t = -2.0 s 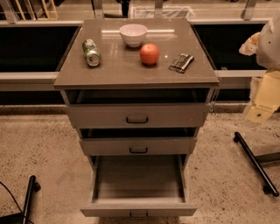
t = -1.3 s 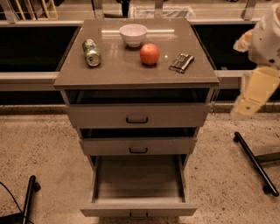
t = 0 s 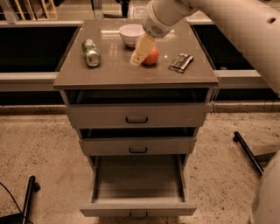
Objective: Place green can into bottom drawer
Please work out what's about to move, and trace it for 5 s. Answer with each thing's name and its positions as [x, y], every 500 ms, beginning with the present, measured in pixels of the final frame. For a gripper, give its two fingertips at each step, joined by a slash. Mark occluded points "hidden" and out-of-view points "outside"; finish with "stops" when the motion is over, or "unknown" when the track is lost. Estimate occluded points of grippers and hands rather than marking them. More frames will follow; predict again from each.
green can: [91, 53] [91, 53] [91, 53] [91, 53] [91, 53] [91, 53] [91, 53] [91, 53] [91, 53] [90, 53] [85, 54]
robot gripper: [134, 64]/[136, 57] [130, 63]/[132, 55] [116, 59]/[119, 51] [107, 57]/[111, 49] [105, 56]/[109, 49] [92, 58]/[98, 49] [75, 63]/[84, 51] [73, 63]/[82, 51] [71, 64]/[80, 51] [71, 64]/[81, 51] [75, 63]/[87, 49]

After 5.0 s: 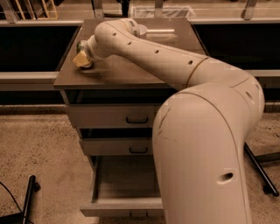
green can: [85, 54] [85, 54] [85, 54] [84, 53] [87, 47] [87, 41] [77, 42] [84, 70] [91, 93] [98, 112] [106, 124]
robot gripper: [75, 63]/[87, 49] [75, 65]/[87, 51] [76, 63]/[89, 52] [77, 62]/[91, 53] [83, 56]/[94, 46] [87, 51]/[95, 38] [83, 53]/[88, 39] [95, 80]/[94, 64] [103, 100]/[100, 85] [111, 118]/[106, 103] [116, 130]/[114, 116]

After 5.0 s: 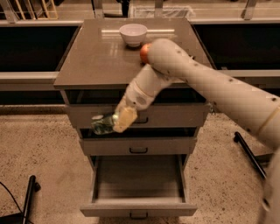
green can: [106, 124] [124, 146] [133, 176] [136, 175] [140, 169] [141, 175] [141, 181] [142, 182] [143, 180] [141, 182] [144, 187]
robot gripper: [116, 130]/[114, 116] [132, 155]/[133, 138] [144, 184]/[144, 166] [146, 184]/[146, 166] [148, 180]/[151, 161] [148, 185]/[150, 168] [148, 191]/[150, 175] [147, 192]/[149, 177] [146, 189]/[150, 175] [144, 191]/[148, 177] [143, 196]/[149, 177]

